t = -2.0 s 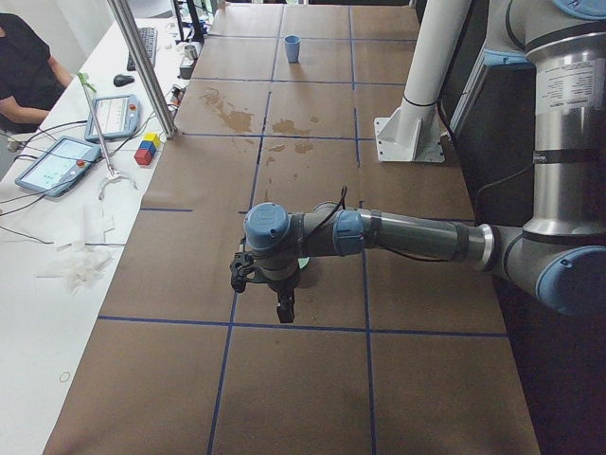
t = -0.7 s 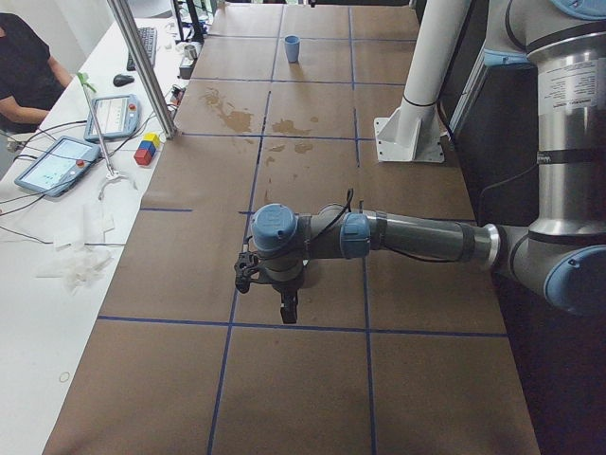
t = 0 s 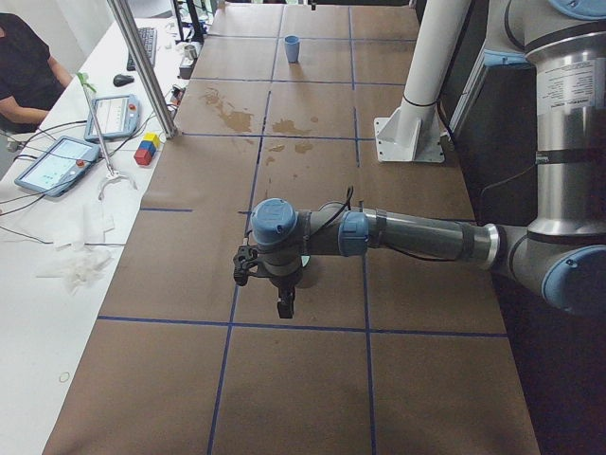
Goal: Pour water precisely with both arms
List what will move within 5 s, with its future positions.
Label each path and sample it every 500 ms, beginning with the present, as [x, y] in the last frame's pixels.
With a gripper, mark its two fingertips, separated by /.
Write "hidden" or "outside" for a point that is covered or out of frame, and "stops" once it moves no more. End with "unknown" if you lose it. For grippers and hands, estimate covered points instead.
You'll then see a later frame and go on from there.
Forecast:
light green bowl: [293, 261] [293, 261] [293, 261] [293, 261] [293, 261] hidden hidden hidden hidden hidden [294, 131]
robot's left gripper: [290, 313]/[293, 280] [289, 301]/[294, 269] [285, 289]/[291, 260] [284, 277]/[286, 251] [284, 281]/[287, 257] [287, 272]/[288, 264] [277, 237]/[278, 237] [283, 186]/[283, 185] [292, 154]/[292, 154] [291, 146]/[291, 145] [290, 142]/[291, 142]

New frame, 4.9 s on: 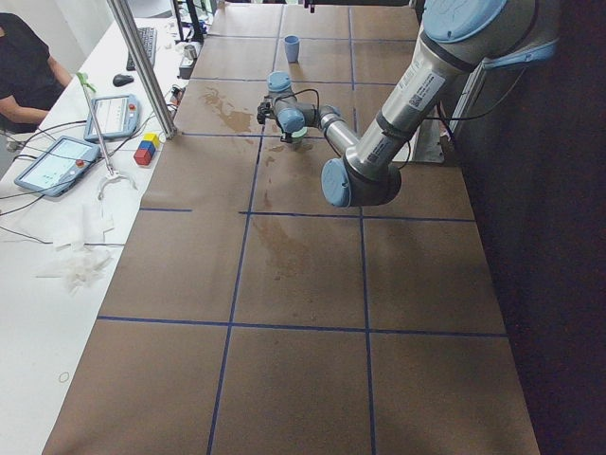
robot's left gripper: [290, 143]/[291, 142] [290, 145]/[291, 139] [288, 153]/[293, 135] stops
robot's right gripper: [313, 14]/[307, 9] [313, 15]/[308, 11] [310, 30]/[307, 24] [308, 40]/[307, 32] [306, 46]/[306, 36] [306, 50]/[306, 39] [301, 55]/[302, 44] [300, 55]/[301, 45] [297, 52]/[298, 42] [291, 55]/[293, 45] [289, 55]/[291, 45]

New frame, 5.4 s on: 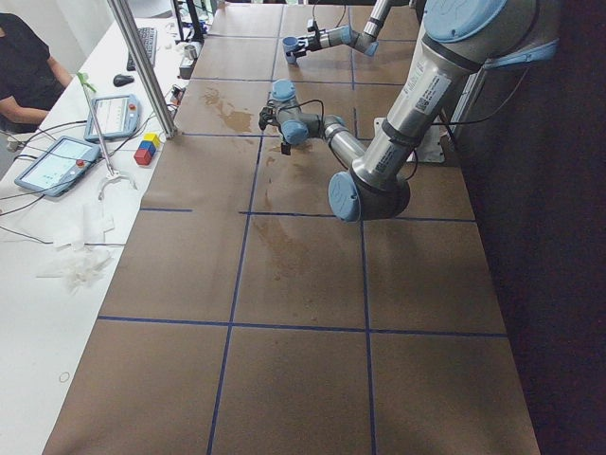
blue cup: [291, 49] [285, 55] [279, 61] [275, 65] hidden hidden hidden hidden hidden [298, 90] [298, 90]
robot's left gripper: [288, 155]/[293, 137] [289, 154]/[293, 136] [289, 154]/[293, 136] [286, 154]/[290, 136] [281, 151]/[285, 132] [278, 147]/[283, 128] stops
robot's right gripper: [287, 55]/[288, 47] [283, 54]/[283, 47] [276, 63]/[274, 54] [276, 85]/[273, 75] [281, 104]/[276, 91] [286, 109]/[280, 93] [287, 110]/[282, 93] [289, 109]/[284, 92] stops

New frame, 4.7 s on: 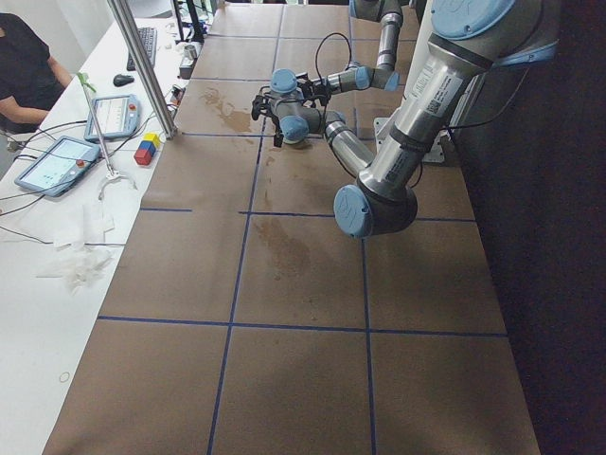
blue cup: [298, 90] [297, 90] [297, 91] [296, 86] [299, 71] [301, 55] [300, 47] [297, 45] stops
robot's right gripper: [291, 107]/[285, 90] [291, 106]/[285, 89] [292, 105]/[287, 87] [293, 101]/[288, 83] [296, 76]/[293, 62] [298, 59]/[297, 50] [297, 52]/[297, 45] stops

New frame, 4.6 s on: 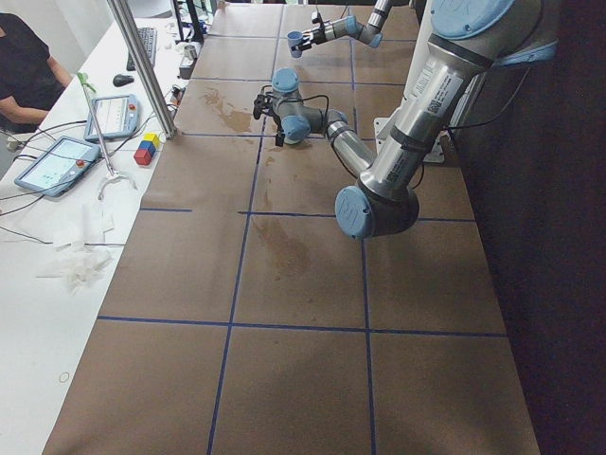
robot's right gripper: [293, 49]/[294, 42] [293, 50]/[294, 43] [294, 50]/[295, 43] [295, 50]/[296, 41] [295, 44]/[295, 37] [293, 36]/[292, 28] [288, 29]/[287, 21] [281, 17]/[280, 10] [272, 1]/outside outside [291, 4]/outside

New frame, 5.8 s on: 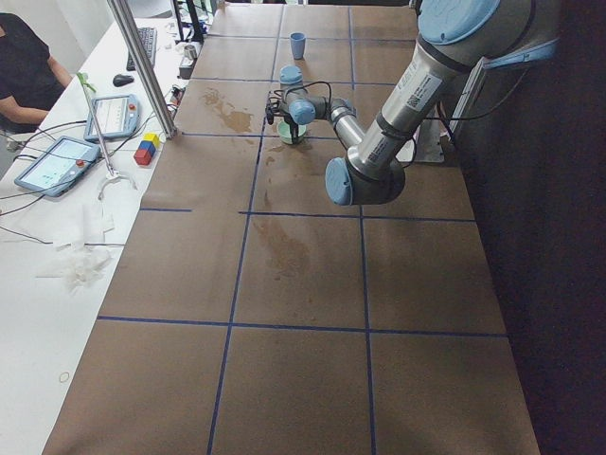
light green bowl: [292, 132] [285, 136] [279, 141] hidden hidden hidden hidden hidden [280, 264] stops
robot's left gripper: [296, 146]/[295, 139] [292, 140]/[292, 140] [280, 153]/[280, 153] [271, 181]/[271, 180] [264, 218]/[264, 218] [267, 258]/[267, 258] [275, 272]/[275, 271] [276, 276]/[278, 270] [264, 277]/[273, 251] [230, 289]/[240, 260] [235, 308]/[245, 275]

